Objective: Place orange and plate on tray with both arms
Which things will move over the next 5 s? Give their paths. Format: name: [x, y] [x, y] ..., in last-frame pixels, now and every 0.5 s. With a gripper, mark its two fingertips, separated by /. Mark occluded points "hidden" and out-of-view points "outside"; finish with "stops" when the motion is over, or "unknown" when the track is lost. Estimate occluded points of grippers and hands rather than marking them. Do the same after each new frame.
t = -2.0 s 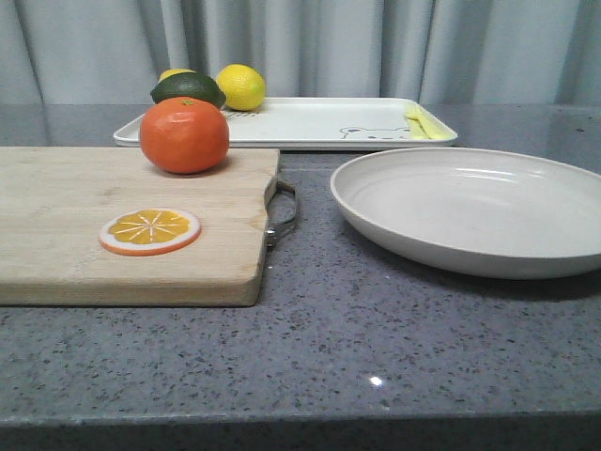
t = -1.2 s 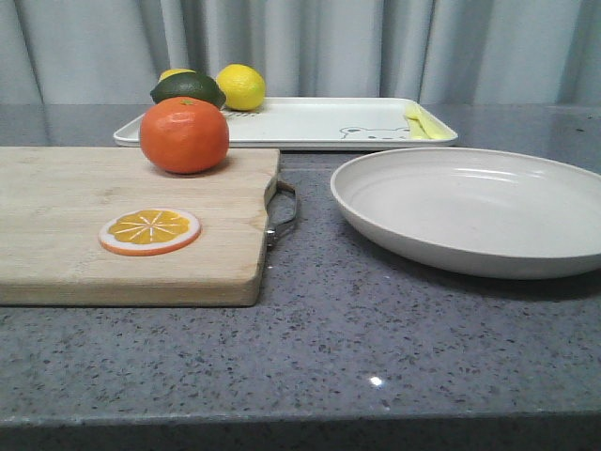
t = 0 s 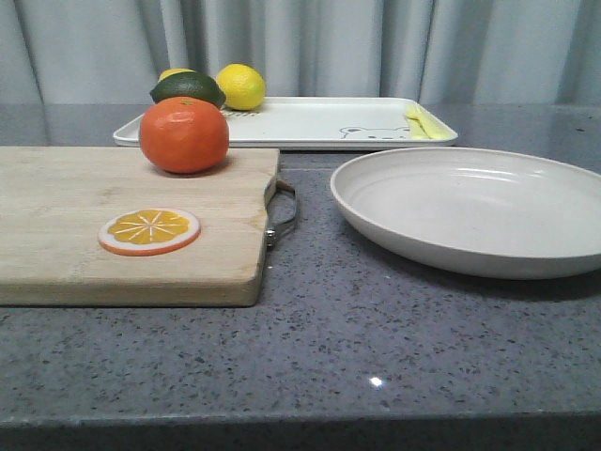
whole orange: [184, 135] [184, 135] [184, 135] [184, 135] [184, 135] [184, 135] [184, 135] [243, 135] [342, 134] [440, 134] [462, 148]
robot's left gripper: outside outside outside outside outside [191, 84]/[260, 74] [204, 139]/[272, 133] [210, 141]/[263, 136] [261, 103]/[313, 93] [478, 112]/[553, 105] [519, 173]/[596, 174]

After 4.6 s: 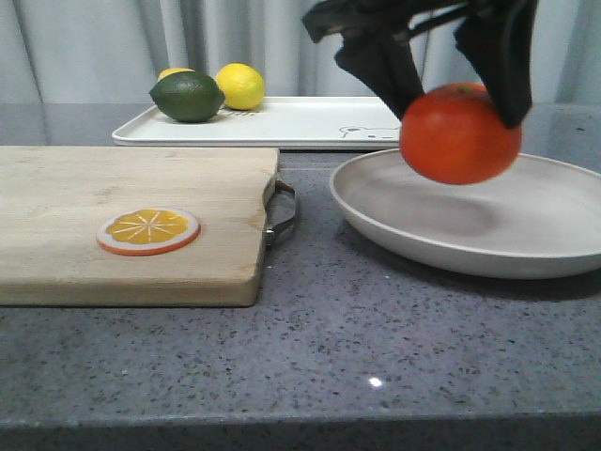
whole orange: [460, 133] [462, 152] [464, 170] [466, 181] stops
robot's left gripper: [505, 138]/[582, 134] [520, 175]/[597, 175] [507, 175]/[592, 179] [510, 157]/outside [518, 92]/[591, 88] outside outside outside outside stops

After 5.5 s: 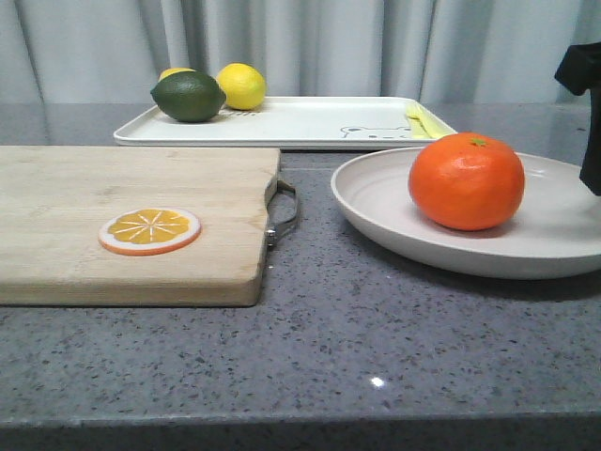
whole orange: [466, 181] [466, 181] [470, 195] [419, 144] [367, 92] [321, 64] [299, 75] [303, 89] [309, 100] [304, 103] [304, 103]
round white plate: [485, 211] [485, 211] [490, 226] [442, 170] [394, 114] [347, 81] [319, 89] [322, 100] [326, 110] [324, 116] [324, 116]
robot's right gripper: outside outside outside [592, 164]/[597, 165] [527, 87]/[532, 88] [443, 63]/[446, 64] [402, 75]/[405, 76] [412, 91]/[415, 92] [407, 95]/[416, 98] [424, 74]/[426, 75] [453, 5]/[453, 5]

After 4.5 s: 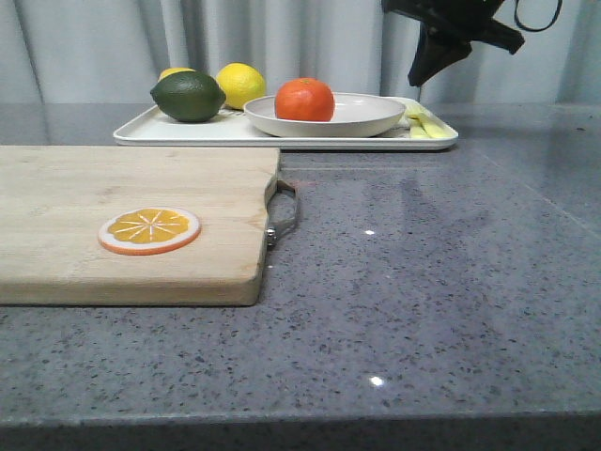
robot's right gripper: [424, 74]/[426, 75] [453, 5]/[453, 5] outside outside outside outside outside stops

